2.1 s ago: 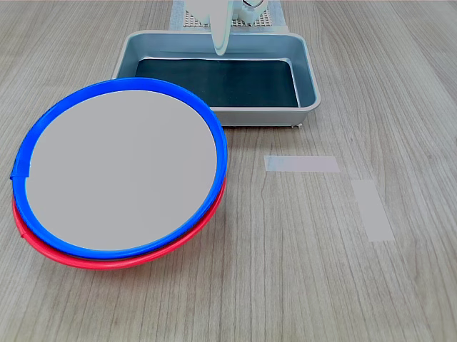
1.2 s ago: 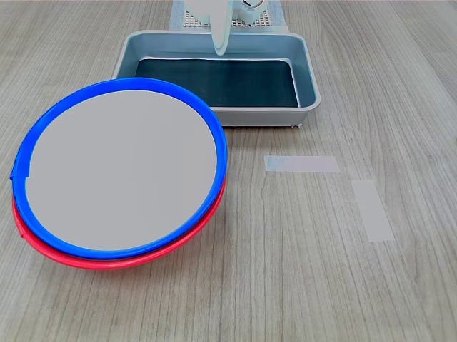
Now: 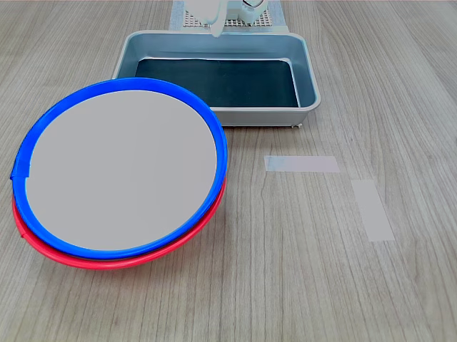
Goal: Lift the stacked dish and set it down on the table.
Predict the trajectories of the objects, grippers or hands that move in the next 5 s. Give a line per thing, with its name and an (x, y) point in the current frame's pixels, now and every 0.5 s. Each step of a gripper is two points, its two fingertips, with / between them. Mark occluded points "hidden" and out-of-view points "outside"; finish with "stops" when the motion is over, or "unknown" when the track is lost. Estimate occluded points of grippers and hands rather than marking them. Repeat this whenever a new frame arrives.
white bowl with blue rim: (120, 170) (120, 170) (118, 169) (115, 169) (112, 169) (119, 171) (128, 174) (127, 172) (159, 158) (239, 126) (316, 144)
white robot gripper: (211, 24)/(216, 36) (181, 69)/(196, 70) (172, 79)/(187, 78) (169, 80)/(182, 80) (165, 81)/(176, 81) (164, 75)/(175, 75) (164, 67)/(175, 68) (167, 96)/(179, 89) (186, 101)/(195, 90) (229, 69)/(233, 61) (272, 92)/(265, 82)

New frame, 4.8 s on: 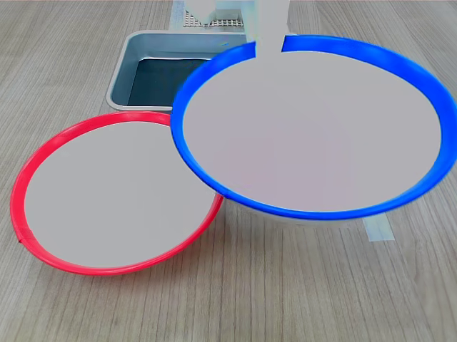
white bowl with blue rim: (316, 129) (317, 165) (327, 192) (343, 190) (325, 190) (326, 190) (363, 185) (356, 185) (349, 184) (343, 183) (343, 183)
white robot gripper: (267, 77)/(261, 68) (280, 116)/(271, 104) (299, 139)/(286, 124) (314, 136)/(300, 122) (313, 138)/(300, 124) (312, 140)/(300, 126) (329, 128)/(316, 115) (321, 130)/(309, 117) (310, 132)/(296, 119) (288, 121)/(274, 112) (255, 91)/(247, 88)

